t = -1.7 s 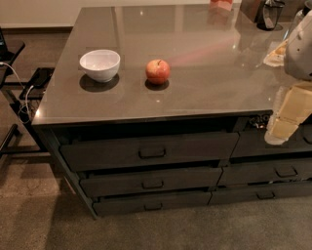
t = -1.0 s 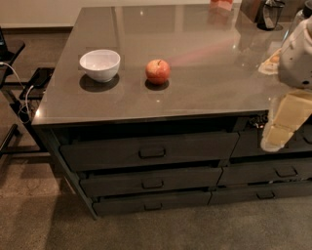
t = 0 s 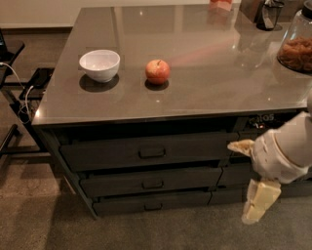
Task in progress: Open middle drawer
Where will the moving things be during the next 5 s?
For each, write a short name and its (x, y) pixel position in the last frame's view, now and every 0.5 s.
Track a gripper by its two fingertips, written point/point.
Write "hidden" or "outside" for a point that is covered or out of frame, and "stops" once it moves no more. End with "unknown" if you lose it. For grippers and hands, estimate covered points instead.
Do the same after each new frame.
robot gripper: (229, 146)/(248, 222) (225, 153)/(243, 226) (218, 158)/(232, 227) (210, 161)/(218, 225) (205, 163)/(208, 224) (205, 162)/(203, 218) (204, 161)/(200, 216) (203, 160)/(198, 214) (199, 158)/(195, 210) (199, 161)/(197, 210) (199, 162)/(197, 210)

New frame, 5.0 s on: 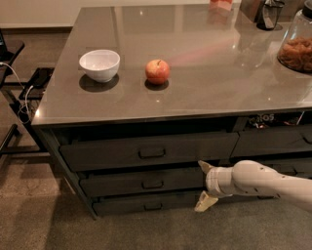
robot gripper: (199, 162)/(197, 210) (198, 171)/(197, 220) (198, 172)/(196, 221) (197, 170)/(196, 218) (197, 167)/(195, 214) (196, 166)/(194, 212) (193, 164)/(192, 210) (190, 162)/(189, 207) (190, 162)/(187, 203) (189, 163)/(184, 197) (186, 163)/(182, 189)

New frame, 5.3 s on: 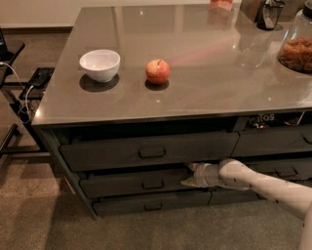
robot gripper: (184, 164)/(181, 183) (183, 166)/(181, 183) (183, 166)/(181, 183) (183, 166)/(181, 183) (183, 166)/(180, 183) (185, 165)/(181, 184) (186, 163)/(181, 186) (190, 163)/(185, 194) (191, 166)/(187, 186) (190, 166)/(187, 180) (190, 166)/(187, 180)

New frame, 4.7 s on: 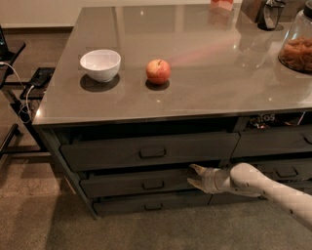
robot gripper: (190, 166)/(187, 180) (190, 166)/(187, 180) (189, 166)/(187, 180) (189, 166)/(187, 180) (189, 166)/(187, 179) (189, 167)/(188, 178) (188, 168)/(188, 178) (189, 168)/(188, 178) (191, 165)/(189, 192) (192, 162)/(188, 205) (188, 163)/(182, 202)

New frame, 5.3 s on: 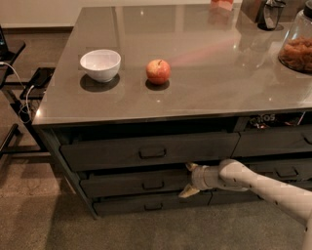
robot gripper: (186, 164)/(180, 196) (182, 164)/(178, 186) (179, 167)/(177, 183) (179, 167)/(177, 183) (179, 167)/(178, 182) (180, 167)/(178, 181) (181, 168)/(180, 179) (180, 169)/(179, 179) (180, 169)/(179, 179) (181, 167)/(179, 184) (194, 164)/(190, 209)

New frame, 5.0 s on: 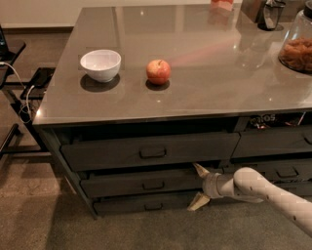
robot gripper: (194, 164)/(190, 209) (192, 164)/(187, 209) (184, 163)/(180, 207) (184, 163)/(179, 206) (182, 164)/(177, 204) (180, 164)/(175, 200) (178, 164)/(173, 196) (175, 166)/(170, 187) (173, 168)/(170, 187) (172, 171)/(170, 187) (171, 172)/(170, 188)

